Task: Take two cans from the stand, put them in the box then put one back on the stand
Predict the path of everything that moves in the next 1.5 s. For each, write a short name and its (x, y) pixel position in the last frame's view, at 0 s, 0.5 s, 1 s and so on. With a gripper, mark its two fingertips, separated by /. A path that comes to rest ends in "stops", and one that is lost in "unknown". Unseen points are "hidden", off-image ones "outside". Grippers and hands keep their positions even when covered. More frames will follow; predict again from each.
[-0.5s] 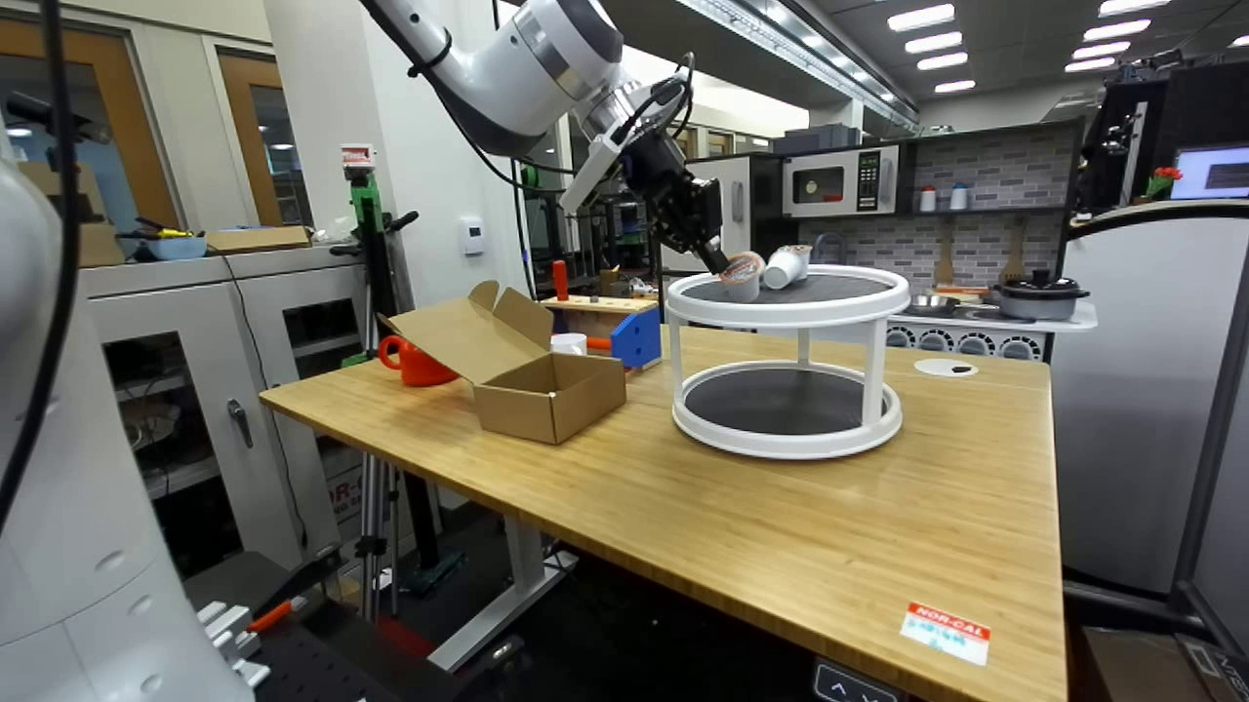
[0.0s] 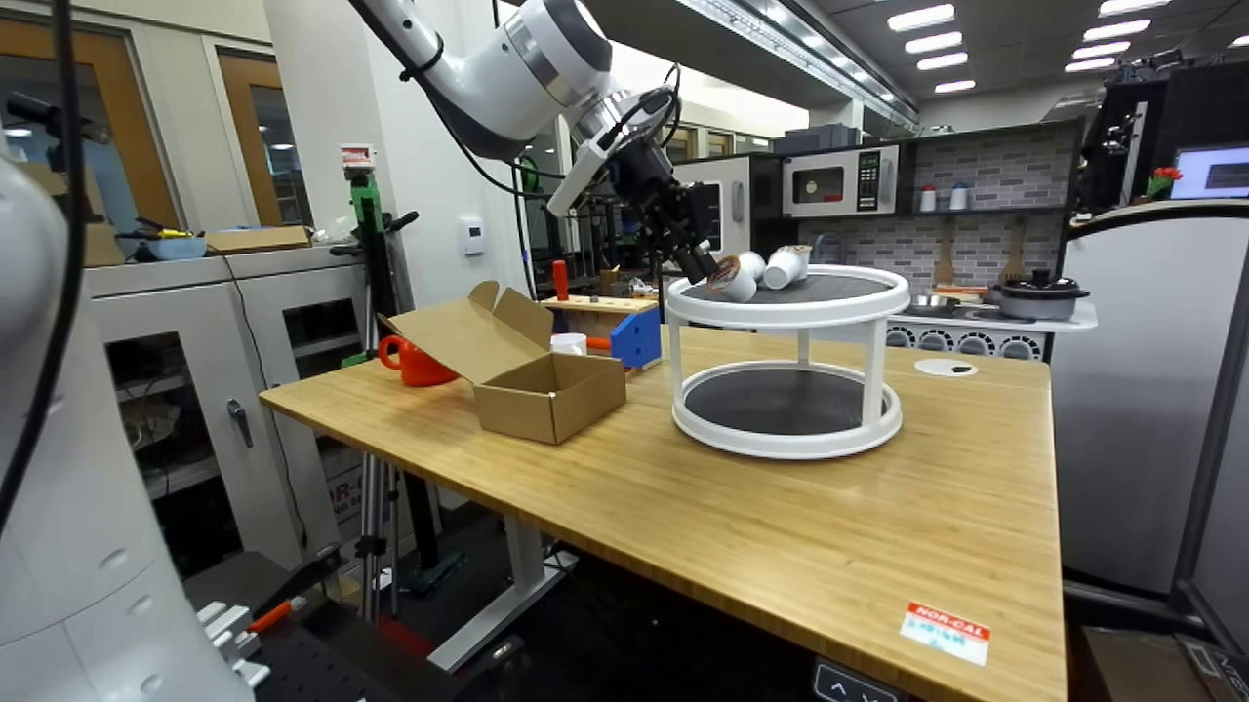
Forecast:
gripper: (711, 273)/(698, 280) (715, 269)/(694, 282) (717, 256)/(677, 279) (707, 250)/(668, 270)

